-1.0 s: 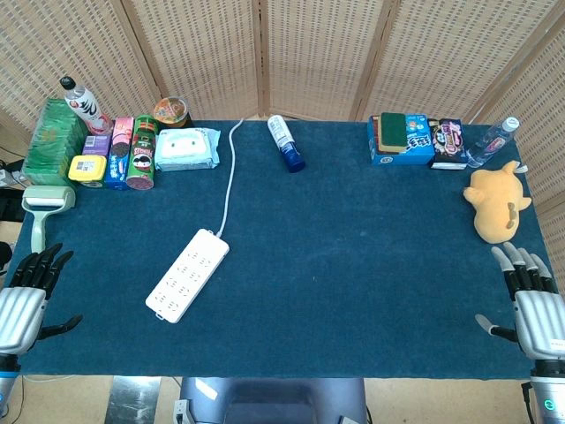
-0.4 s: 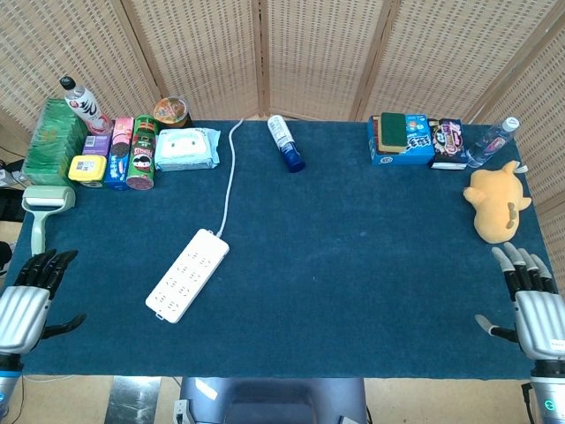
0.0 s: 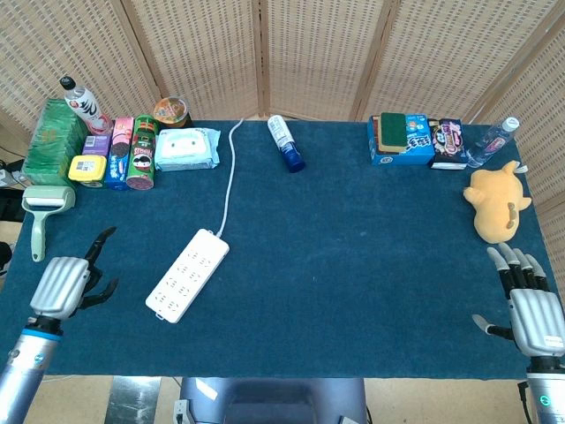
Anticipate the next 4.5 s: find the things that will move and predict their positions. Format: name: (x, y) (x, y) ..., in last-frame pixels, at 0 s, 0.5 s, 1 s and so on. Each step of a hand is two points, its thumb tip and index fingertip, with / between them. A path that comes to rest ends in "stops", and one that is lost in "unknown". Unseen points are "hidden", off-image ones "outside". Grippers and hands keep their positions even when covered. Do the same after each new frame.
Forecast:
left robot hand: (117, 280)/(115, 228) (149, 260)/(162, 230) (177, 256)/(187, 238) (189, 256)/(200, 246) (196, 256)/(206, 247) (198, 255)/(207, 246) (196, 255)/(207, 246) (192, 252)/(202, 239) (136, 277)/(134, 227) (89, 304)/(72, 242)

